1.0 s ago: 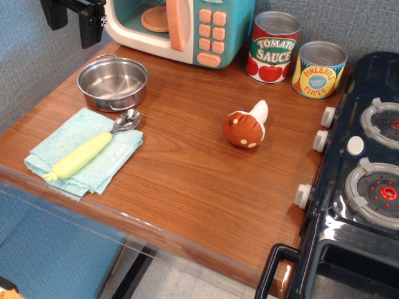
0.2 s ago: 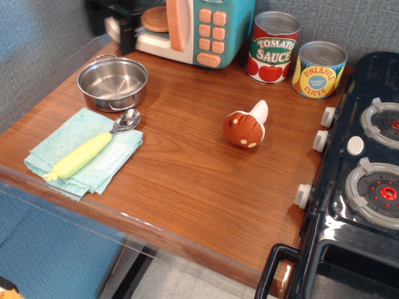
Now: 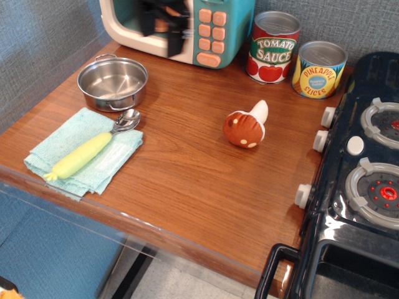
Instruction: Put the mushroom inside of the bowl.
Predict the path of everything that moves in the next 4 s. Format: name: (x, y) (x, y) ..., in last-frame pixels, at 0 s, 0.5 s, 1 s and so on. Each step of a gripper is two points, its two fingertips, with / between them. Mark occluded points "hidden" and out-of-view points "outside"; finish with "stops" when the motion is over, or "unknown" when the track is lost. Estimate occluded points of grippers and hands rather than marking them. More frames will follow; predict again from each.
brown and white toy mushroom: (247, 125) (247, 125) (247, 125) (244, 124) (238, 126) (204, 81) (118, 30) (108, 49) (107, 73)
black robot gripper: (147, 34)/(175, 54) (218, 64)/(247, 84) (259, 95)/(291, 119) (250, 105)/(282, 128) (243, 113)/(260, 128) (213, 69)/(228, 82) (123, 15)/(139, 26) (102, 20)/(123, 31) (84, 22)/(119, 37)

